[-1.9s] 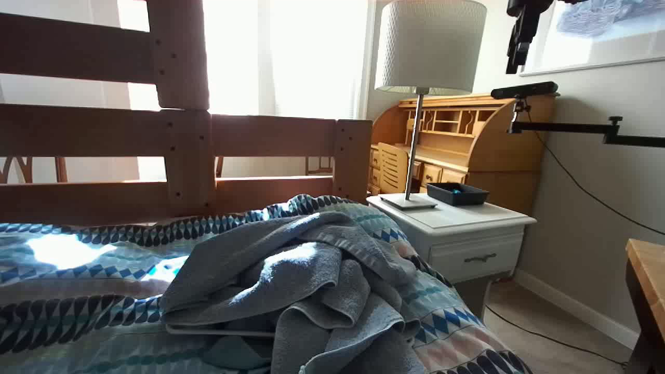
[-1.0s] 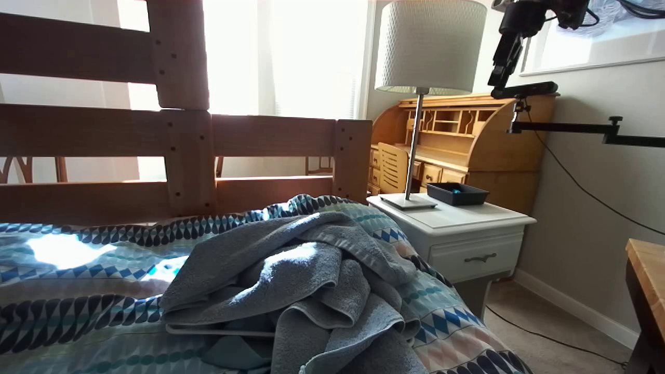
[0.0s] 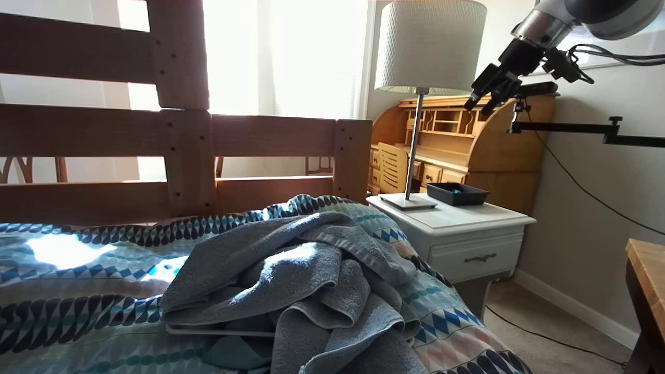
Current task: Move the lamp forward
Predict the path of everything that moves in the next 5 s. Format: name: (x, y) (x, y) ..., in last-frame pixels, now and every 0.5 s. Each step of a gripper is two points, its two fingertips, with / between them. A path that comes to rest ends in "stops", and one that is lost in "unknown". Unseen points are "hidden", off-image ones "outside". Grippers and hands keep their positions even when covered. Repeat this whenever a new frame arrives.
gripper: (483, 114)/(467, 109) (480, 117)/(464, 112) (465, 120)/(446, 115) (450, 124)/(430, 116) (433, 123)/(414, 114) (430, 122)/(412, 115) (423, 118)/(405, 112) (417, 113)/(399, 109) (423, 124)/(405, 121) (421, 129)/(407, 126) (415, 128)/(410, 127)

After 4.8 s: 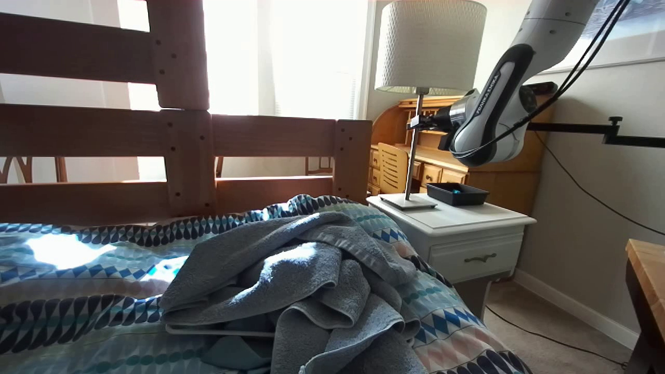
table lamp with white shade: (423, 89) (423, 89) (425, 89) (428, 89) (434, 88) (439, 87) (443, 87) (447, 87) stops
gripper: (416, 128)/(408, 127) (414, 128)/(410, 128) (415, 128)/(411, 128) (418, 128)/(415, 128) (424, 128)/(420, 128) (429, 129)/(425, 129) (433, 130)/(429, 129) stops

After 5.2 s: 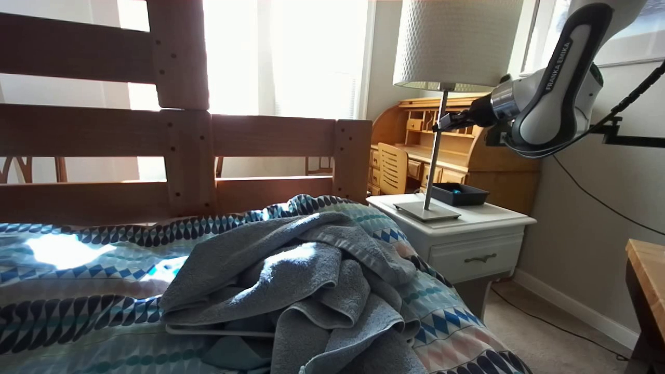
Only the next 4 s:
gripper: (436, 130)/(433, 130) (442, 130)/(431, 130) (458, 125)/(441, 129) (475, 136)/(457, 144) (488, 147)/(471, 157) (509, 171)/(494, 182) (525, 186)/(509, 196) (523, 181)/(504, 186) (513, 152)/(491, 155)

